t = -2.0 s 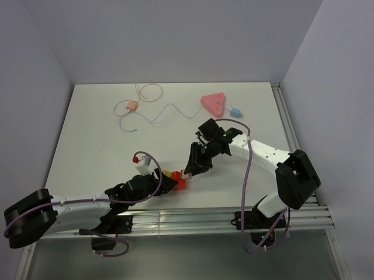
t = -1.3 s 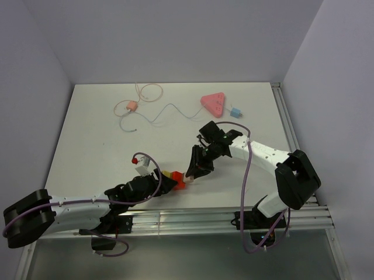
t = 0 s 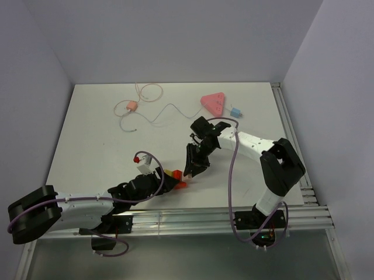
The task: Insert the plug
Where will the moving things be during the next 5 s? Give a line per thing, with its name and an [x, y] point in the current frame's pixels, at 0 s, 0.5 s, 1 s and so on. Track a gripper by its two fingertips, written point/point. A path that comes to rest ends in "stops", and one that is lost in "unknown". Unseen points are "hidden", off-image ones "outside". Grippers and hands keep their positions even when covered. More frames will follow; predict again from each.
red cube socket: [179, 179] [178, 179] [176, 180] hidden hidden hidden [167, 170] stops
yellow plug adapter: [168, 174] [168, 174] [167, 176] hidden hidden hidden [165, 162] stops
pale pink plug: [187, 177] [186, 177] [184, 177] hidden [180, 170] stops
orange charger with cable: [132, 106] [132, 106] [132, 106] [132, 106] [132, 106] [132, 106] [132, 106] hidden [131, 106] [131, 104] [131, 96]
robot's left gripper: [170, 183]/[178, 181] [170, 183]/[178, 181] [161, 182]/[172, 180] [160, 171]/[173, 170] [158, 157]/[179, 156] [133, 102]/[148, 98] [120, 106]/[136, 107] [122, 103]/[137, 106] [129, 100]/[136, 102] [131, 101]/[137, 101] [124, 67]/[125, 67]
robot's right gripper: [185, 175]/[190, 177] [183, 177]/[189, 178] [185, 151]/[200, 153] [213, 157]/[228, 159] [218, 159]/[233, 160] [212, 157]/[227, 158] [211, 160]/[224, 162] [212, 161]/[225, 163] [213, 162]/[226, 164] [217, 163]/[229, 164] [216, 161]/[228, 163]

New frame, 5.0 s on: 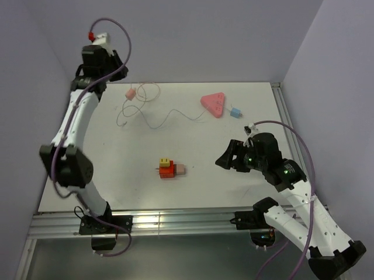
orange charger with cable: [131, 94] [140, 124] stops
robot's left gripper: [124, 71]/[128, 70] [128, 74]/[128, 74] [136, 119]/[150, 114] [135, 117]/[146, 106] [133, 129]/[139, 117] [140, 134]/[141, 122] [140, 134]/[139, 122] [140, 132]/[139, 119] [138, 123]/[149, 113] [137, 116]/[151, 120] [137, 116]/[146, 124]
robot's right gripper: [217, 162]/[229, 164] [208, 149]/[217, 150] [206, 155]/[216, 157] [204, 158]/[214, 160] [204, 160]/[213, 162] [204, 162]/[214, 164] [205, 163]/[214, 165] [204, 165]/[214, 167] [204, 168]/[214, 170] [204, 171]/[213, 171] [204, 173]/[213, 173]

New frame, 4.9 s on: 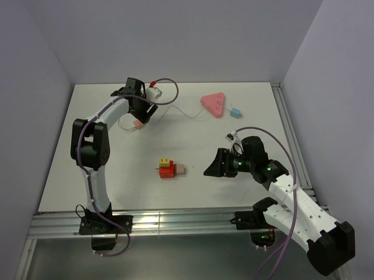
orange charger with cable: [139, 124] [138, 123] [142, 113] [145, 89] [171, 116] [177, 123] [180, 127] [181, 127] [198, 126] [215, 134] [222, 143]
robot's left gripper: [138, 113]/[148, 122] [135, 117]/[143, 125] [139, 120]/[145, 124] [142, 84]/[150, 84] [167, 115]/[171, 107] [180, 131]/[182, 123] [180, 131]/[182, 122] [180, 133]/[182, 124] [177, 134]/[186, 121] [149, 140]/[165, 135] [148, 161]/[167, 154]
robot's right gripper: [204, 173]/[213, 173] [204, 173]/[213, 174] [205, 173]/[214, 174] [205, 162]/[215, 164] [190, 138]/[201, 136] [180, 123]/[191, 120] [180, 126]/[188, 123] [178, 129]/[182, 128] [190, 127]/[195, 127] [215, 136]/[220, 137] [221, 145]/[226, 146]

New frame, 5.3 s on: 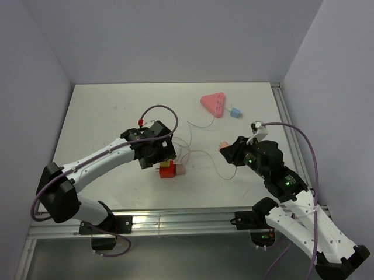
red cube socket: [167, 170] [167, 170] [167, 170] [166, 170] [172, 169] [182, 169] [184, 176] [189, 184] [190, 186] stops
yellow plug adapter: [165, 162] [165, 162] hidden hidden hidden hidden [176, 177] [180, 184] [181, 187] stops
pale pink plug: [180, 170] [180, 170] [180, 170] [179, 170] [184, 174] [189, 182] [186, 191] [190, 198] [192, 200] stops
orange charger with cable: [224, 147] [226, 148] [225, 149] [225, 151] [219, 157] [210, 165] [206, 171] [204, 181] [203, 184] stops
robot's left gripper: [152, 165]/[172, 158] [154, 169]/[174, 162] [156, 171]/[173, 165] [159, 170]/[172, 166] [159, 167]/[173, 167] [172, 165]/[182, 175] [175, 172]/[180, 187] [182, 178]/[185, 193] [184, 181]/[188, 195] stops
robot's right gripper: [222, 149]/[227, 149] [223, 150]/[228, 150] [222, 151]/[227, 151] [222, 153]/[227, 153] [216, 158]/[220, 158] [209, 165]/[213, 164] [205, 170]/[209, 170] [199, 186]/[203, 185] [198, 185]/[203, 184] stops

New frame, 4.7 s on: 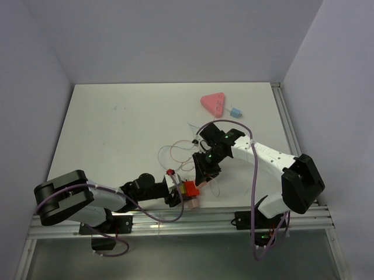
red cube socket: [191, 188] [191, 189] [192, 190] [193, 192] [193, 194] [193, 194] [194, 191] [198, 188] [195, 182] [176, 167] [156, 152]
yellow plug adapter: [182, 188] [182, 189] [182, 190] [183, 193] [183, 195] [182, 195] hidden hidden hidden hidden [147, 153]
pale pink plug: [193, 202] [193, 203] [195, 204] [197, 205] [199, 206] [199, 206] [201, 203] [204, 199] [207, 197] hidden hidden
orange charger with cable: [202, 183] [200, 183] [201, 185] [200, 186] [198, 187] hidden hidden [199, 179] [197, 173] [187, 163] [168, 146]
robot's left gripper: [185, 184]/[189, 197] [185, 184]/[189, 197] [186, 186]/[190, 199] [189, 188]/[192, 200] [188, 190]/[191, 203] [188, 190]/[192, 203] [188, 190]/[192, 202] [192, 186]/[199, 195] [190, 183]/[200, 188] [169, 168]/[181, 165] [148, 157]/[159, 150]
robot's right gripper: [197, 184]/[202, 184] [195, 184]/[200, 184] [196, 186]/[201, 186] [196, 187]/[201, 187] [194, 190]/[199, 189] [193, 192]/[199, 190] [190, 187]/[200, 185] [195, 157]/[216, 156] [218, 143]/[239, 144] [225, 132]/[243, 139] [229, 110]/[245, 117]

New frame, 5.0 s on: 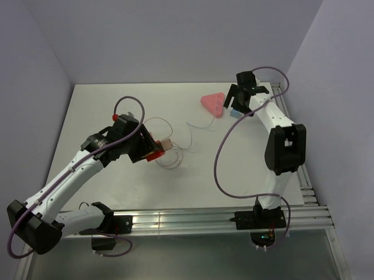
red cube socket: [154, 151] [147, 144] [146, 162] [146, 173] [146, 176] [146, 176] [146, 176] [146, 176] hidden hidden hidden
yellow plug adapter: [147, 153] [140, 143] [139, 158] [138, 167] [140, 171] [140, 171] [140, 171] [140, 171] hidden hidden hidden
orange charger with cable: [166, 144] [156, 135] [153, 151] [152, 162] [152, 166] [152, 166] [152, 166] [152, 166] hidden hidden hidden
blue charger with cable: [236, 113] [236, 113] [236, 113] [236, 113] [234, 116] [232, 125] [229, 140] [222, 141] [215, 143] [211, 146] [209, 147]
robot's left gripper: [148, 156]/[159, 149] [141, 149]/[150, 139] [140, 168]/[146, 156] [141, 179]/[147, 167] [139, 178]/[147, 161] [143, 176]/[153, 158] [140, 166]/[156, 152] [176, 151]/[188, 152] [196, 149]/[212, 158] [201, 144]/[218, 154] [202, 146]/[218, 155]
robot's right gripper: [229, 108]/[245, 114] [228, 109]/[244, 106] [223, 111]/[235, 107] [224, 113]/[235, 109] [225, 118]/[236, 114] [227, 119]/[232, 118] [226, 136]/[231, 138] [220, 134]/[222, 140] [216, 133]/[216, 139] [210, 137]/[210, 143] [208, 138]/[208, 144]

